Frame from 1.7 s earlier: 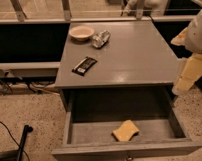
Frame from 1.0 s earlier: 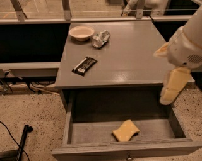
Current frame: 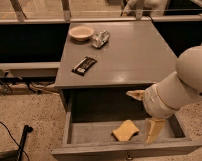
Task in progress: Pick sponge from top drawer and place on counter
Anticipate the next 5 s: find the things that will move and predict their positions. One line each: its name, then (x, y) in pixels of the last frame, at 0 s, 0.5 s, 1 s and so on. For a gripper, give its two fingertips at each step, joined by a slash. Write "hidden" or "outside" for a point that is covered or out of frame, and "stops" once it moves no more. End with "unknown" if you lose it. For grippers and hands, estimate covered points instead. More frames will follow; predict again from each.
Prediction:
robot gripper: (127, 93)/(147, 144) (119, 94)/(149, 137) (114, 97)/(152, 134) (110, 102)/(152, 133) (103, 108)/(145, 133) (107, 117)/(136, 132) (115, 120)/(136, 129) (120, 120)/(141, 129) (121, 122)/(145, 133) (121, 124)/(142, 134) (120, 126)/(139, 136)

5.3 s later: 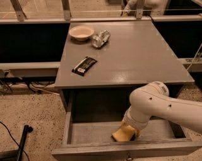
yellow sponge: (125, 132) (127, 125) (128, 117) (130, 115) (132, 113) (134, 105) (139, 87) (144, 71) (143, 60) (139, 60) (134, 62)
robot gripper: (120, 127)/(137, 137) (123, 118)/(137, 128) (125, 109)/(138, 119) (128, 107)/(140, 117) (130, 105)/(142, 115) (133, 97)/(145, 108) (138, 78)/(150, 89) (143, 63)/(155, 74) (142, 53)/(153, 64) (140, 53)/(147, 65) (135, 56)/(141, 67)

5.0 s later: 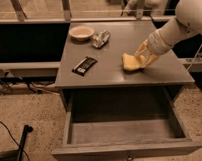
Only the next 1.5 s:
robot gripper: (135, 56)/(141, 67) (133, 54)/(140, 66) (131, 46)/(142, 68) (129, 35)/(146, 70)

